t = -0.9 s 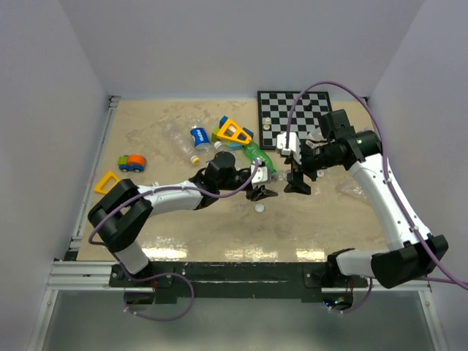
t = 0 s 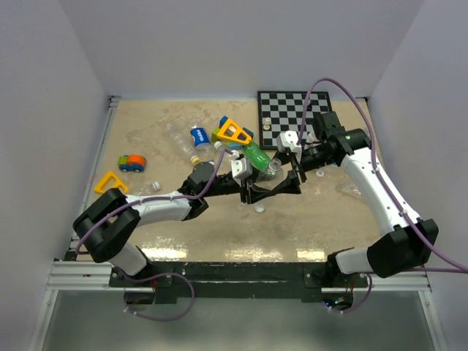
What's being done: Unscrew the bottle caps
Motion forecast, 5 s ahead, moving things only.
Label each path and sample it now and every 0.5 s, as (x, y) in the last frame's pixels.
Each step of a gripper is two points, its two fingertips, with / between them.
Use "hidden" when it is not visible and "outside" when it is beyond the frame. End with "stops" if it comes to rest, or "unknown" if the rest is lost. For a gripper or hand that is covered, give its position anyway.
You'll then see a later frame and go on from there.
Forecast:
clear plastic bottle: (266, 174) (271, 172) (293, 172) (315, 172) (333, 173) stops
robot's left gripper: (273, 179)/(276, 191) (265, 169)/(273, 194) (236, 156)/(250, 181) (220, 172)/(233, 197) (221, 176)/(233, 201) (221, 177)/(233, 202) (222, 178)/(233, 203) (225, 181)/(235, 207) (236, 194)/(241, 211) (248, 202)/(252, 206) (254, 202)/(259, 205)
robot's right gripper: (271, 191)/(266, 170) (272, 187)/(269, 170) (297, 177)/(303, 163) (320, 160)/(331, 151) (325, 161)/(337, 154) (325, 171)/(336, 162) (323, 178)/(337, 166) (328, 175)/(345, 161) (338, 155)/(357, 135) (327, 155)/(341, 131) (323, 161)/(336, 137)

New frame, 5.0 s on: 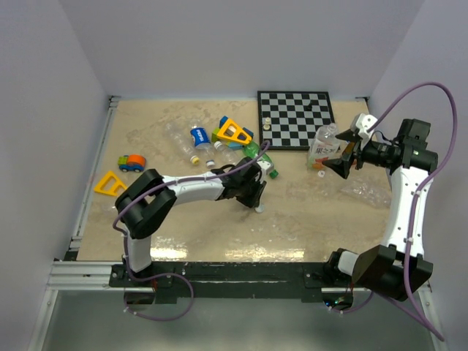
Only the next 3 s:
white bottle cap: (260, 208) (276, 197) (293, 191) (301, 189) stops
robot's left gripper: (254, 202)/(259, 205) (263, 205)/(263, 205) (296, 184)/(296, 184) (296, 184)/(302, 186) (237, 131)/(259, 144) (181, 150)/(207, 164) (178, 156)/(203, 170)
robot's right gripper: (323, 161)/(336, 137) (323, 162)/(335, 137) (323, 164)/(335, 138) (323, 164)/(336, 138) (331, 146)/(352, 121) (353, 111)/(385, 105) (358, 108)/(390, 105)

